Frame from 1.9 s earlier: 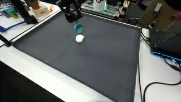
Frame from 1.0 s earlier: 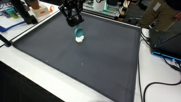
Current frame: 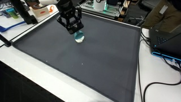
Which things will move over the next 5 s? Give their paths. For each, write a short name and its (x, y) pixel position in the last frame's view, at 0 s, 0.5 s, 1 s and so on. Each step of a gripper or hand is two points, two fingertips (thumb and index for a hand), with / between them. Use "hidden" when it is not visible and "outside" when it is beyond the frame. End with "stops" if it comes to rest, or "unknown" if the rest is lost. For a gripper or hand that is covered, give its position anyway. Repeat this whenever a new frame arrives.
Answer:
teal measuring scoop: (79, 34) (79, 32) (92, 18) (101, 7) hidden (167, 7) hidden hidden hidden hidden hidden
human hand: outside outside outside (145, 10)/(145, 14) (113, 2)/(113, 6) (142, 3)/(140, 7) outside outside outside outside outside
gripper: (73, 30)/(78, 26) (71, 27)/(77, 24) (83, 8)/(89, 3) outside outside outside (86, 7)/outside (88, 8)/(97, 3) (85, 9)/(97, 6) (86, 15)/(98, 15) (86, 14)/(97, 15)

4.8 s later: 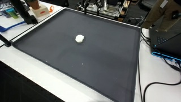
gripper: (86, 15)/(98, 15) (83, 10)/(96, 11) (78, 9)/(92, 10) (73, 16)/(85, 18) (73, 18)/(87, 19) (71, 18)/(86, 17) (77, 26)/(89, 25) (75, 25)/(87, 25) (77, 25)/(89, 25) stops

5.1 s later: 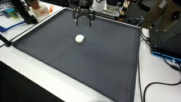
gripper: (78, 26)/(90, 26) (82, 28)/(94, 28) (79, 28)/(91, 28) (78, 28)/(91, 29) (79, 30)/(90, 32) (73, 28)/(85, 31) (73, 25)/(85, 27) (71, 24)/(84, 28) (73, 23)/(85, 27) (72, 23)/(85, 28) (69, 26)/(83, 31)

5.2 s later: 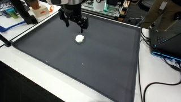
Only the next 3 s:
gripper: (68, 26)/(81, 32) (66, 28)/(80, 33) (64, 25)/(77, 29) (63, 27)/(75, 31) (64, 29)/(75, 34) (67, 31)/(77, 37) (69, 34)/(79, 39)

